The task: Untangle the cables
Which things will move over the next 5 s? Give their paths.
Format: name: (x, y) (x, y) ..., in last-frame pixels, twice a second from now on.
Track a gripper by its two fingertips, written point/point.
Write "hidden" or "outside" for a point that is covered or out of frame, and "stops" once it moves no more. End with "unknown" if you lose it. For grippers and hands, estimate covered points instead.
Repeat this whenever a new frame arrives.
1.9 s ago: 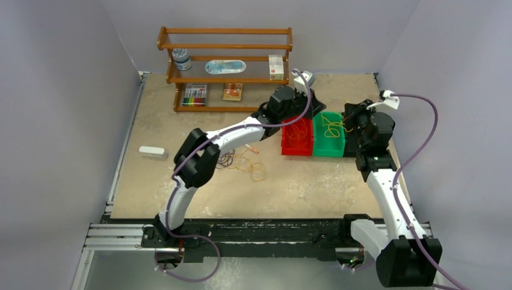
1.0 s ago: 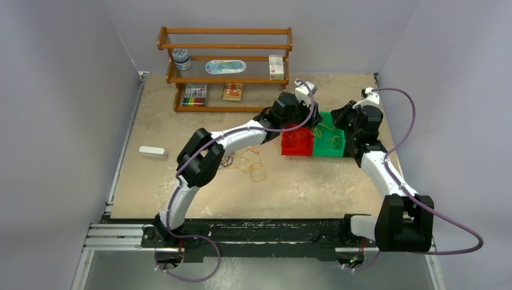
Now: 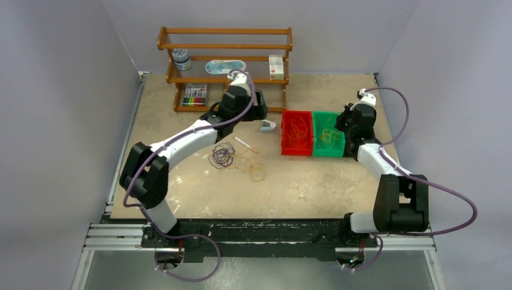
robot's left gripper: (250, 110)/(268, 110) (226, 124)/(246, 122) (221, 131)/(241, 129) (229, 137)/(249, 138) (236, 150)/(252, 152) (241, 158)/(251, 160) (247, 157)/(252, 158) (246, 146)/(255, 148) (235, 141)/(246, 142) (232, 136)/(243, 136) (228, 134)/(243, 134)
robot's right gripper: (338, 117)/(338, 117) (324, 128)/(324, 128) (322, 118)/(330, 119) (326, 112)/(335, 113) (311, 122)/(319, 121) (305, 127)/(312, 127) (302, 124)/(309, 124) (276, 138)/(283, 135) (262, 167)/(270, 163) (259, 172)/(264, 169) (263, 162)/(263, 162)

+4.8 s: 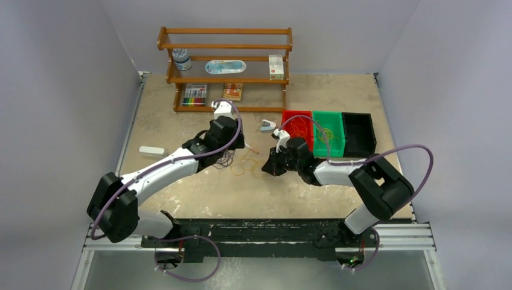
yellow cable: (248, 164) (248, 155) (257, 125) (261, 115) (261, 116) (268, 113) (284, 104) (296, 100) (301, 104) (307, 109) (319, 106)
robot's left gripper: (229, 137)/(243, 136) (223, 125)/(240, 125) (222, 126)/(239, 130) (235, 134)/(250, 140) (239, 140)/(253, 147) (239, 139)/(250, 143) (244, 138)/(245, 138) (237, 124)/(238, 124) (221, 128)/(222, 128) (214, 124)/(215, 123) (260, 112)/(261, 112)
robot's right gripper: (262, 168)/(262, 168) (262, 139)/(262, 139) (265, 119)/(265, 119) (268, 110)/(268, 110) (268, 110)/(268, 110) (268, 110)/(268, 110) (276, 108)/(276, 108) (333, 90)/(333, 90) (366, 95)/(366, 95) (361, 93)/(361, 93) (338, 89)/(338, 89)

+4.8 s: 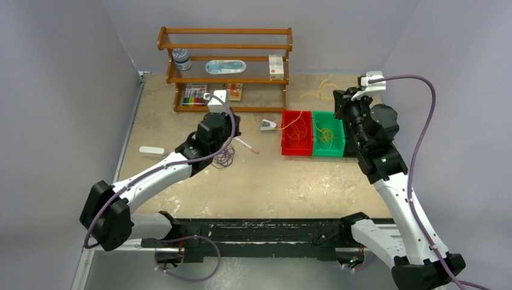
yellow cable: (312, 102) (332, 114) (347, 120) (344, 122) (337, 126) (330, 130) (328, 133) stops
robot's left gripper: (239, 117)/(240, 117) (295, 108)/(296, 108) (331, 119)/(332, 119) (328, 123)/(329, 124) (313, 121)/(321, 125) (271, 108)/(283, 110) (244, 109)/(256, 110) (238, 111)/(251, 112) (236, 112)/(249, 113) (234, 113)/(249, 114) (231, 114)/(247, 115)
robot's right gripper: (336, 90)/(336, 90) (359, 95)/(359, 95) (365, 101)/(365, 101) (356, 102)/(356, 102) (352, 103)/(352, 103) (332, 107)/(332, 107) (331, 114)/(331, 114) (328, 128)/(328, 128) (317, 130)/(318, 130) (326, 116)/(333, 117) (333, 128)/(341, 131)

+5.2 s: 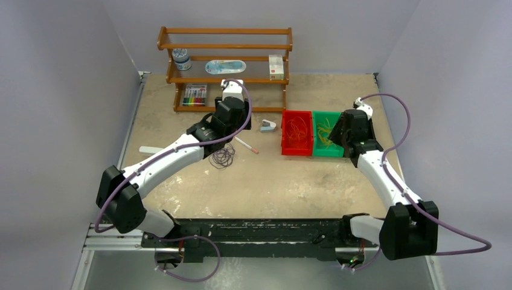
robot's left gripper: (231, 114)/(247, 115) (231, 116)/(247, 117) (231, 116)/(247, 118) (229, 118)/(245, 120) (224, 119)/(242, 120) (223, 120)/(241, 121) (222, 122)/(241, 122) (219, 124)/(239, 123) (211, 123)/(234, 120) (205, 122)/(227, 119) (203, 131)/(225, 128)
robot's right gripper: (332, 133)/(340, 136) (332, 139)/(338, 141) (332, 133)/(333, 134) (327, 137)/(327, 137) (332, 116)/(338, 118) (334, 116)/(342, 119) (335, 116)/(343, 119) (337, 113)/(346, 116) (336, 115)/(347, 118) (334, 123)/(344, 126) (325, 116)/(335, 118)

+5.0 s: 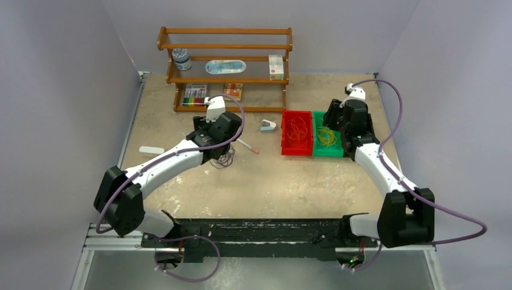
dark purple cable: (222, 156) (222, 156) (224, 157) (232, 163) (246, 173) stops
robot's left gripper: (203, 133)/(224, 130) (208, 147)/(228, 145) (216, 148)/(218, 148) (234, 150)/(235, 150) (232, 160)/(243, 163) (215, 146)/(232, 145) stops
robot's right gripper: (325, 115)/(335, 117) (323, 115)/(333, 117) (324, 113)/(334, 114) (322, 113)/(333, 113) (320, 113)/(333, 112) (321, 111)/(336, 110) (299, 114)/(314, 111) (256, 136)/(266, 129) (248, 152)/(254, 146) (246, 162)/(250, 156) (247, 158)/(247, 158)

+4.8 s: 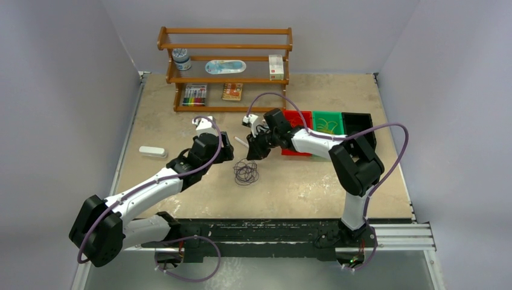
dark purple cable: (246, 172) (249, 170) (251, 169) (252, 168) (252, 167) (253, 166) (254, 168) (254, 166) (257, 163) (266, 156) (269, 147)
robot's left gripper: (216, 150)/(232, 148) (223, 150)/(240, 149) (232, 155)/(247, 155) (236, 159)/(248, 159) (244, 156)/(245, 156) (246, 157)/(247, 157) (246, 159)/(247, 159) (242, 156)/(248, 157) (242, 151)/(254, 153) (246, 156)/(256, 158) (248, 158)/(250, 158)
robot's right gripper: (247, 158)/(248, 157) (250, 154)/(250, 154) (253, 152)/(253, 152) (255, 150)/(255, 150) (255, 150)/(255, 150) (254, 147)/(261, 141) (253, 155)/(260, 147) (255, 148)/(255, 148) (258, 148)/(258, 148) (272, 121)/(272, 121) (294, 96)/(294, 96)

